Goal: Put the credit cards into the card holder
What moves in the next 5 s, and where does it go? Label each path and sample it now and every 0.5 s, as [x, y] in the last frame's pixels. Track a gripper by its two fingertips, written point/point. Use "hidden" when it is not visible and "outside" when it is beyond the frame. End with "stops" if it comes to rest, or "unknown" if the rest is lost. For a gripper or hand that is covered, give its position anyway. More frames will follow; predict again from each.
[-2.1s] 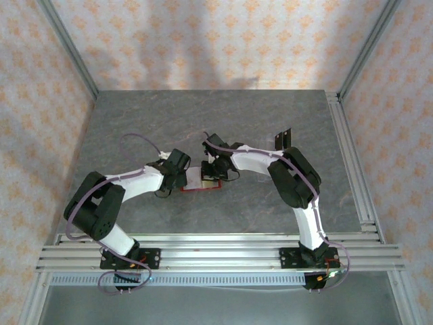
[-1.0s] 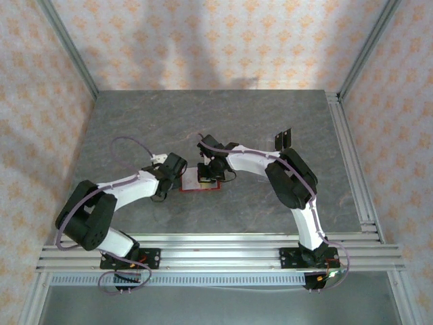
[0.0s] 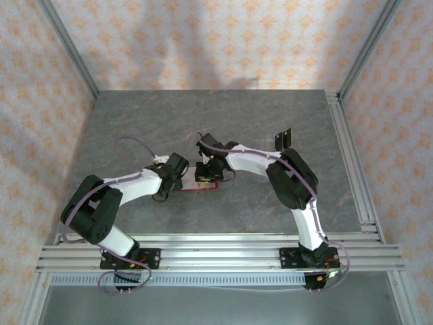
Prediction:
red card holder: [198, 179] [198, 179] [198, 179] [198, 178] [198, 178] [197, 178] [202, 177] [208, 177] [214, 177] [216, 177] [218, 178]
robot's left gripper: [157, 184]/[174, 181] [157, 174]/[175, 170] [157, 174]/[175, 171] [167, 170]/[186, 167] [176, 172]/[194, 169] [177, 173]/[194, 169] [189, 168]/[204, 163] [202, 170]/[217, 166] [206, 169]/[222, 165] [214, 165]/[230, 162] [219, 170]/[235, 166]
robot's right gripper: [198, 181]/[201, 181] [210, 169]/[221, 169] [214, 173]/[220, 172] [224, 175]/[224, 175] [224, 175]/[224, 175] [223, 176]/[223, 176] [222, 176]/[222, 176] [226, 175]/[228, 175] [228, 172]/[235, 172] [238, 174]/[238, 174] [237, 176]/[237, 176]

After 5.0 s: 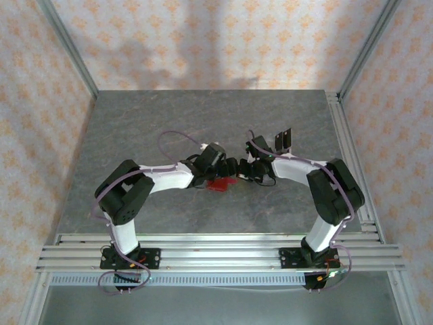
robot's left gripper: [219, 170]/[235, 166] [213, 172]/[229, 166] [206, 158]/[225, 155] [192, 156]/[209, 158] [193, 167]/[209, 170] [189, 176]/[205, 179] stops
robot's right gripper: [238, 176]/[238, 176] [229, 175]/[229, 175] [228, 173]/[228, 173] [229, 173]/[229, 173] [231, 176]/[231, 176] [231, 177]/[233, 177] [231, 177]/[231, 177] [223, 171]/[223, 171] [224, 174]/[232, 175] [228, 177]/[230, 177] [225, 176]/[225, 176]

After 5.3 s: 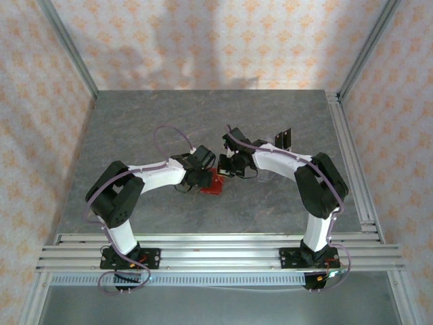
robot's right gripper: [220, 174]/[220, 174] [217, 175]/[217, 175] [217, 175]/[217, 175] [217, 176]/[217, 176] [217, 177]/[217, 177] [217, 178]/[217, 178] [217, 180]/[217, 180] [217, 180]/[217, 180] [218, 180]/[218, 180] [221, 184]/[221, 184] [223, 187]/[223, 187]

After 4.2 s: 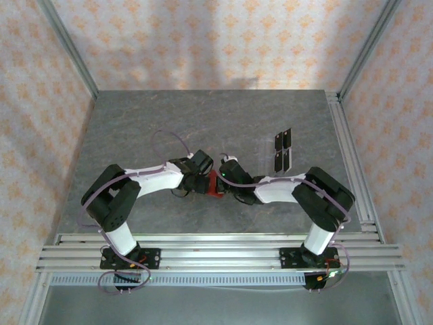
red card holder: [216, 184] [216, 185] [216, 186] [216, 186] [216, 190] [221, 193] [226, 195] [228, 196] [228, 196] [227, 196] [223, 190]
robot's right gripper: [220, 183]/[220, 183] [221, 184]/[221, 184] [222, 189]/[222, 189] [220, 186]/[220, 186] [218, 188]/[218, 188] [215, 192]/[222, 191] [220, 195]/[231, 194] [227, 190]/[235, 190] [231, 195]/[238, 194] [234, 202]/[243, 202] [229, 189]/[237, 189]

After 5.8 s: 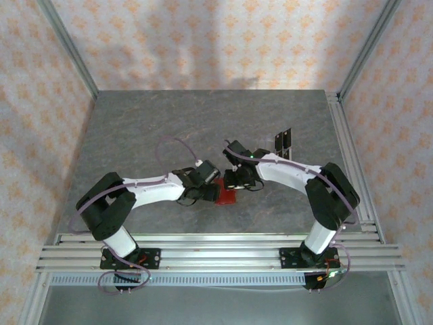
robot's left gripper: [200, 189]/[215, 192] [200, 189]/[215, 192] [198, 167]/[214, 167] [200, 173]/[215, 174] stops

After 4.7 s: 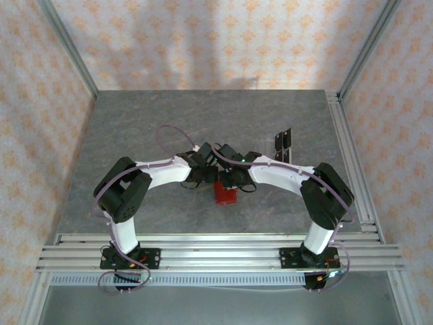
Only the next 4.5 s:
robot's left gripper: [199, 176]/[214, 176] [199, 176]/[213, 176] [199, 176]/[213, 176] [199, 176]/[213, 176] [199, 176]/[213, 176] [199, 176]/[213, 176] [199, 176]/[212, 176] [199, 176]/[213, 176] [184, 151]/[205, 149] [128, 142]/[155, 138]
robot's right gripper: [228, 183]/[232, 182] [231, 184]/[231, 184] [230, 185]/[230, 185] [226, 185]/[226, 185] [226, 187]/[226, 187] [227, 189]/[227, 189] [227, 188]/[227, 188] [220, 182]/[228, 184] [220, 152]/[242, 156] [306, 124]/[328, 138]

